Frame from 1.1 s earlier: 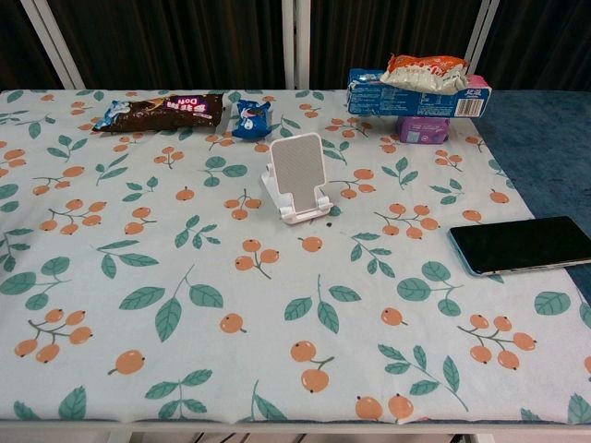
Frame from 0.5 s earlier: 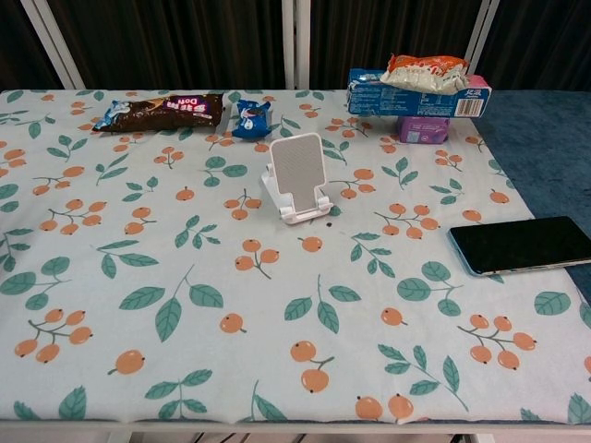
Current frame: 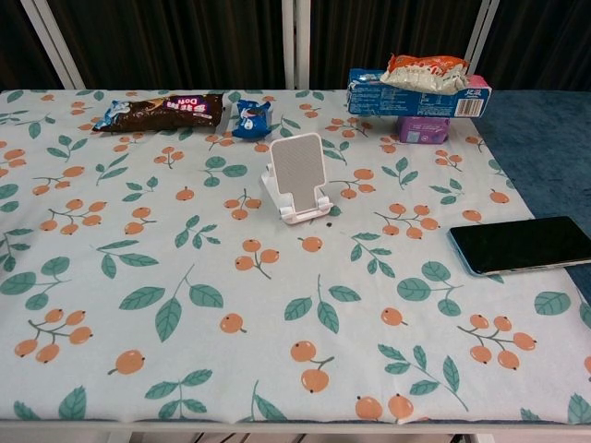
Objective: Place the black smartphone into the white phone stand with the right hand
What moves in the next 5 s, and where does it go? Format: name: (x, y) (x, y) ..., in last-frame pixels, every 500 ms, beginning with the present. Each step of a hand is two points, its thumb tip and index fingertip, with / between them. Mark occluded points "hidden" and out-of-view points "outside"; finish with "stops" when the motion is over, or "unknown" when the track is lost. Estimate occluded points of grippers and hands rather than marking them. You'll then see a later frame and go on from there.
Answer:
black smartphone: (523, 245) (523, 245) (523, 245) (523, 245) (523, 245) (523, 245) (519, 243) (515, 234) (515, 225) (525, 178) (522, 32)
five-fingered robot hand: outside (589, 251)/(544, 175) (581, 258)/(529, 181) (566, 269)/(504, 192) (551, 274)/(491, 206) (546, 272)/(497, 194) (542, 269)/(495, 190) (538, 259)/(494, 184) (537, 252)/(498, 186) (546, 207)/(506, 147) (549, 61)/(526, 0)

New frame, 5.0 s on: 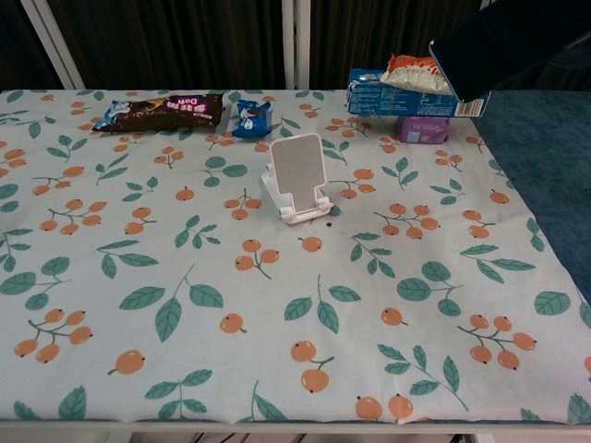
black smartphone: (522, 32) (436, 32) (380, 49) (351, 70) (330, 98) (307, 119) (299, 131) (303, 143) stops
five-fingered robot hand: (549, 61)/(526, 0) (478, 27)/(408, 0) (421, 28)/(327, 0) (387, 44)/(281, 16) (361, 66)/(250, 42) (336, 90)/(225, 71) (328, 104)/(218, 86) (331, 118)/(223, 100) (330, 119)/(222, 98) (332, 119)/(223, 98) (344, 109)/(227, 87)

